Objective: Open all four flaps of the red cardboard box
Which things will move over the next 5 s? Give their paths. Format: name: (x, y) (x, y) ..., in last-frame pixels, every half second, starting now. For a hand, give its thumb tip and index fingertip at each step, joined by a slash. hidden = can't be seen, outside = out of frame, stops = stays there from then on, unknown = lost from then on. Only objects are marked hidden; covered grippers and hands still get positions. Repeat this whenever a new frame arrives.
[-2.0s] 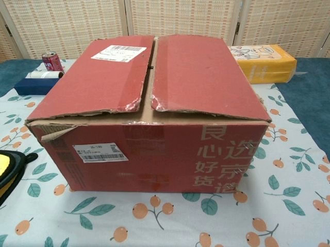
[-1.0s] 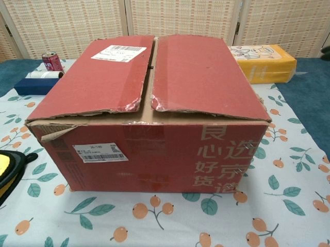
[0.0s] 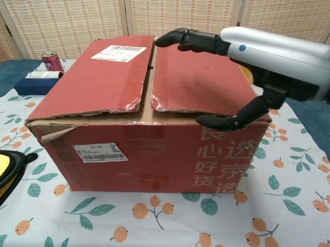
left robot hand: outside outside outside outside outside outside (8, 135)/(43, 60) (46, 126)/(85, 55) (75, 118)/(113, 51) (93, 113)/(128, 51) (97, 98)/(131, 28)
right robot hand: (196, 119)/(156, 44) (167, 119)/(128, 50) (155, 105)/(122, 37) (239, 53)/(205, 6) outside outside outside outside outside outside outside

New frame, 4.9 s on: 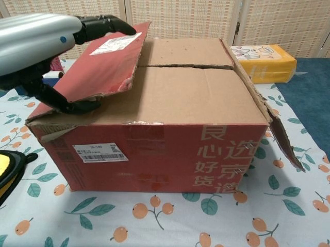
left robot hand: (100, 104)/(136, 33) (83, 74)/(114, 9) (62, 43)/(92, 0) (35, 16)/(62, 0) outside outside outside outside outside outside outside
right robot hand: outside outside outside outside outside outside (329, 57)/(322, 3) (257, 59)/(232, 8) (212, 71)/(187, 28) (200, 70)/(178, 36) (191, 46)/(173, 11)

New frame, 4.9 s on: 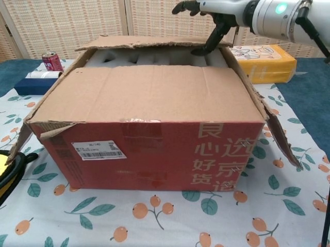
red cardboard box: (150, 111) (153, 109) (156, 107) stops
right robot hand: (191, 52)/(173, 12) (190, 20)/(173, 5) outside outside outside (196, 13)/(185, 3) (201, 34)/(188, 17) (200, 46)/(182, 29) (210, 30)/(185, 16) (221, 9)/(190, 0) outside

